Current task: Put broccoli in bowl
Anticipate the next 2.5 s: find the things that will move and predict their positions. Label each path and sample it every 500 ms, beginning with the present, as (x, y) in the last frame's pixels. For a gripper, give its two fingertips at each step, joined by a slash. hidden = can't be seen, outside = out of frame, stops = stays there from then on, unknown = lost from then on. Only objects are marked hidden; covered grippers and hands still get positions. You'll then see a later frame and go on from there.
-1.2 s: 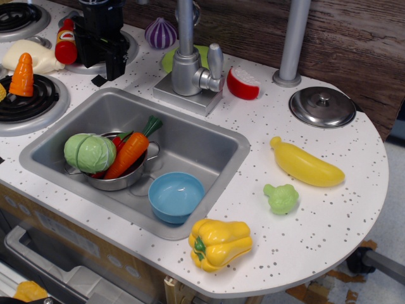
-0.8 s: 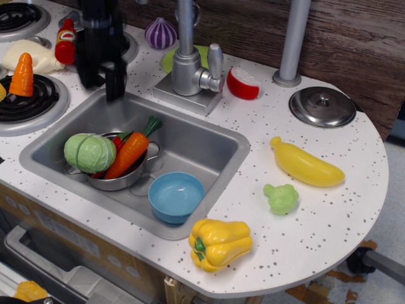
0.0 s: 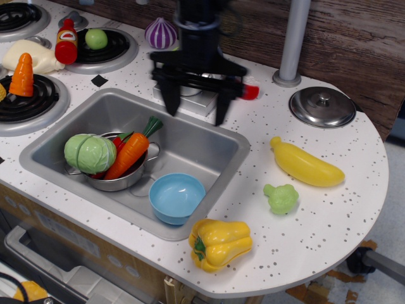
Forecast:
green toy broccoli: (282, 198) (282, 198) (282, 198) (245, 183) (209, 168) (180, 156)
black robot gripper: (172, 116)/(219, 125) (242, 159)/(292, 170) (256, 198)/(301, 201) (222, 184)/(263, 191) (189, 170)/(226, 180) (162, 159)/(196, 171)

